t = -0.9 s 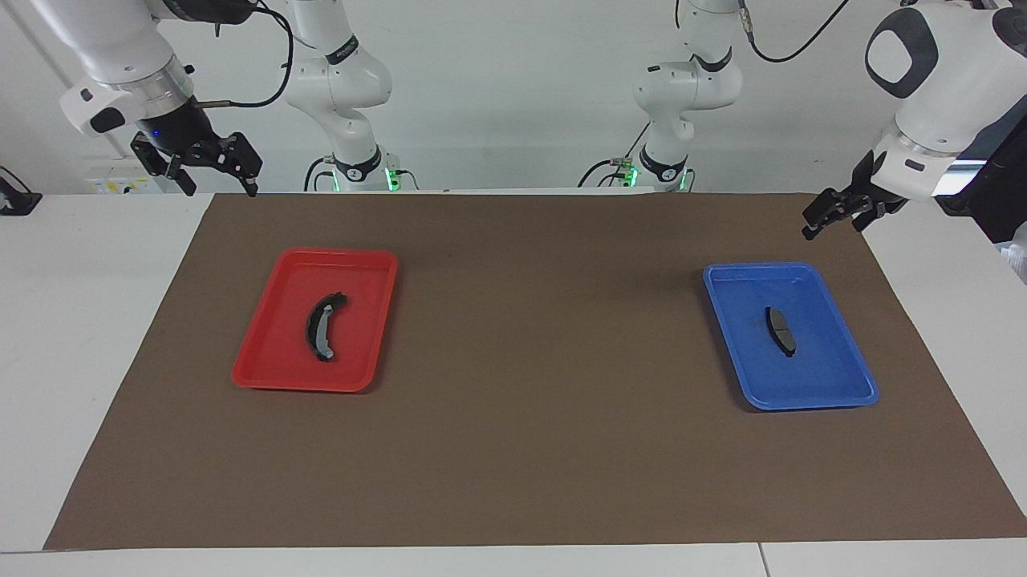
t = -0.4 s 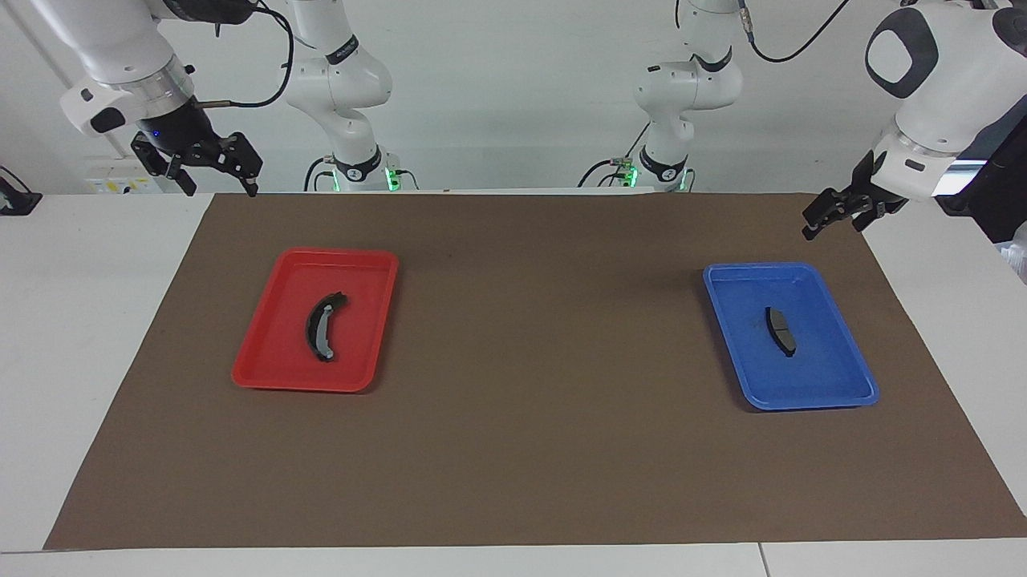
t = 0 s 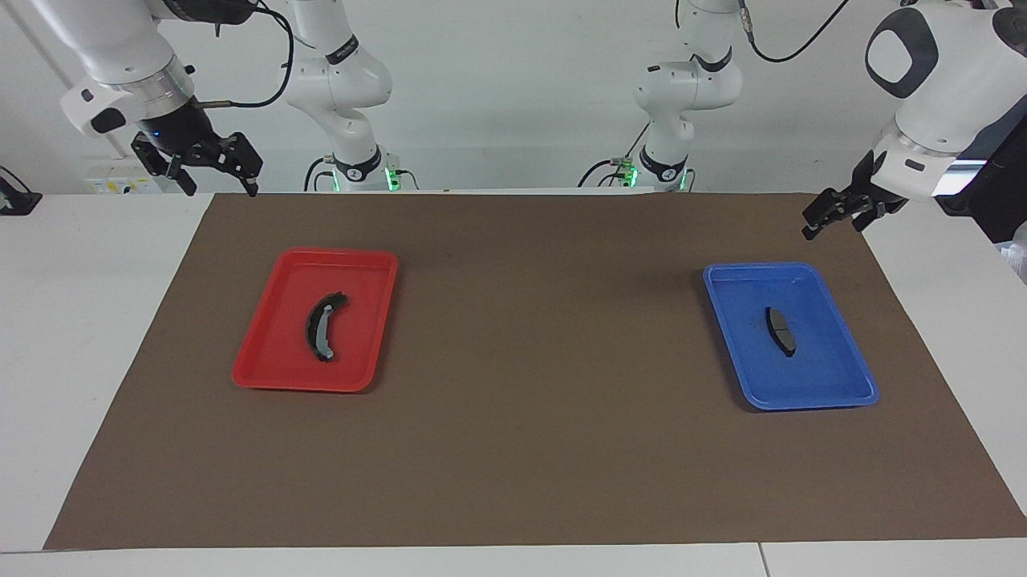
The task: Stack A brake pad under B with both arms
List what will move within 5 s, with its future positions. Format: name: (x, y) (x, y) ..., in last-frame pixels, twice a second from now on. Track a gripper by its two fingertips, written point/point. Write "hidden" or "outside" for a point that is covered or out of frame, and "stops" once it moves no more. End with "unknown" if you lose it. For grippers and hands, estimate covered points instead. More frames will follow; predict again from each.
small dark brake pad: (780, 330) (780, 330) (780, 330) (780, 330) (780, 330) (780, 330) (780, 330) (785, 325) (727, 322) (623, 323) (567, 328)
robot's left gripper: (812, 235)/(858, 227) (808, 234)/(854, 226) (797, 260)/(843, 256) (768, 304)/(810, 302) (771, 329)/(810, 326) (765, 331)/(802, 329) (772, 332)/(788, 332) (776, 326)/(793, 325) (721, 322)/(739, 321) (607, 324)/(625, 323) (555, 331)/(572, 330)
robot's right gripper: (194, 191)/(251, 192) (232, 240)/(287, 238) (291, 314)/(339, 312) (295, 329)/(339, 329) (302, 329)/(339, 330) (303, 332)/(329, 332) (306, 330)/(326, 330) (291, 325)/(314, 324) stops

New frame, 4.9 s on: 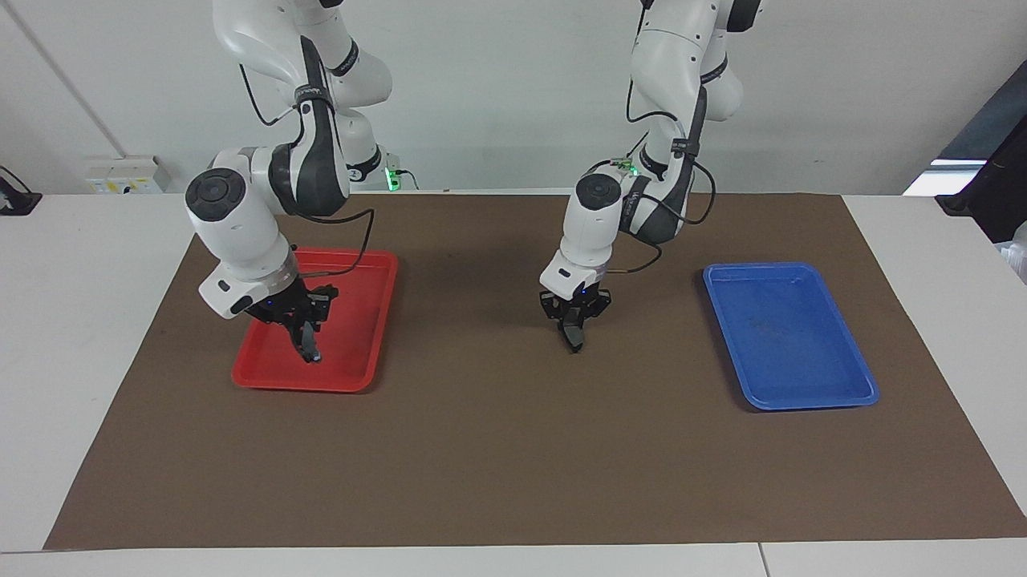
long curved brake shoe: (305, 329) (305, 329) (337, 329) (433, 321) (528, 323) (552, 328) stops
robot's left gripper: (560, 328)/(577, 327) (545, 331)/(562, 331) (539, 330)/(574, 330) (625, 320)/(670, 317) (761, 283)/(808, 278) (821, 229)/(870, 223) (843, 223)/(893, 218) (841, 224)/(890, 219) (819, 226)/(872, 224) (787, 226)/(842, 226) (779, 224)/(833, 225)
robot's right gripper: (293, 329)/(315, 328) (294, 329)/(317, 328) (316, 330)/(338, 328) (416, 320)/(439, 318) (529, 325)/(550, 323) (535, 334)/(555, 332) (532, 337)/(552, 335) (535, 332)/(554, 330) (534, 331)/(553, 329) (532, 330)/(561, 326) (502, 322)/(549, 319)

